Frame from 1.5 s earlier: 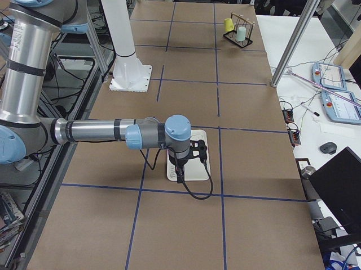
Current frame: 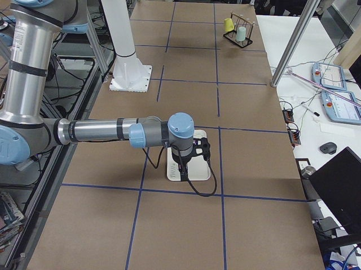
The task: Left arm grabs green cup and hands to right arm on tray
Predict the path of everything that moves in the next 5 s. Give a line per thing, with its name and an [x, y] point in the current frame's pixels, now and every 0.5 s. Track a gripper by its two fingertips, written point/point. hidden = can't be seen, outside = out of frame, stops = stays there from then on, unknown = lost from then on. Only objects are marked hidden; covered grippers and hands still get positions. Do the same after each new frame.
pale green cup: [241, 34] [241, 34] [241, 34] [241, 34] [241, 34] [242, 32] [242, 29] [243, 24] [238, 16] [230, 15] [222, 23]
robot's left gripper: outside outside/[223, 4] [236, 15]/[235, 21] [241, 25]/[241, 32] [240, 30]/[240, 37] [240, 32]/[240, 39] [241, 32]/[241, 37] [243, 24]/[243, 28] [237, 13]/[237, 17] [229, 16]/[230, 18] [221, 25]/[223, 25]
robot's right gripper: [181, 160]/[183, 178] [181, 160]/[183, 178] [181, 160]/[183, 178] [181, 160]/[183, 178] [181, 160]/[183, 178] [181, 160]/[183, 179] [181, 160]/[183, 179] [181, 160]/[183, 179] [181, 159]/[183, 178] [188, 146]/[191, 164] [194, 119]/[195, 135]

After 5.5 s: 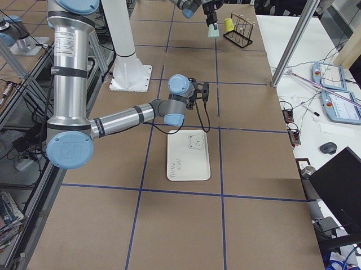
pale green cup: [213, 31] [202, 36] [192, 40] [185, 42] [182, 43] stops
robot's left gripper: [212, 34]/[215, 32] [201, 41]/[204, 35] [189, 44]/[192, 38] [183, 47]/[186, 40] [181, 47]/[184, 40] stops
robot's right gripper: [194, 89]/[193, 105] [185, 69]/[184, 85] [176, 53]/[176, 67] [178, 42]/[177, 55] [183, 39]/[182, 51] [185, 35]/[184, 48] [183, 36]/[182, 47] [182, 38]/[181, 45] [181, 39]/[181, 43] stops

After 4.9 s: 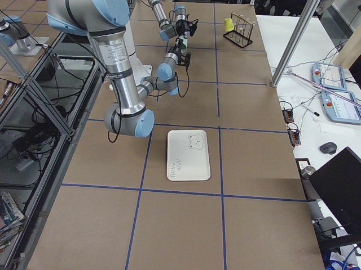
pale green cup: [182, 43] hidden hidden hidden [198, 83] [203, 98] [200, 119] [196, 131] [192, 142] [189, 146] [187, 148]
robot's left gripper: [180, 50]/[185, 40] [189, 48]/[194, 38] [205, 50]/[211, 42] [213, 47]/[218, 45] [214, 32]/[216, 35] [209, 11]/[207, 17] outside/[196, 2] outside stops
robot's right gripper: [182, 41]/[182, 41] [182, 42]/[182, 42] [186, 49]/[186, 50] [196, 64]/[196, 64] [198, 77]/[198, 77] [202, 92]/[202, 92] [197, 116]/[198, 116] [194, 129]/[194, 130] [192, 135]/[192, 136] [187, 140]/[187, 141] [188, 135]/[189, 144]

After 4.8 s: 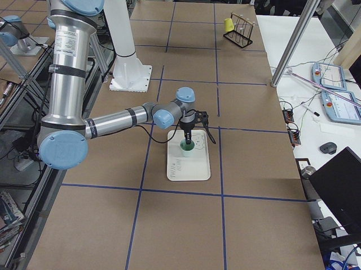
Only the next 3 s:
robot's right gripper: [188, 139]/[188, 143] [188, 130]/[190, 143] [186, 139]/[191, 154] [170, 156]/[174, 175] [166, 161]/[168, 180] stops

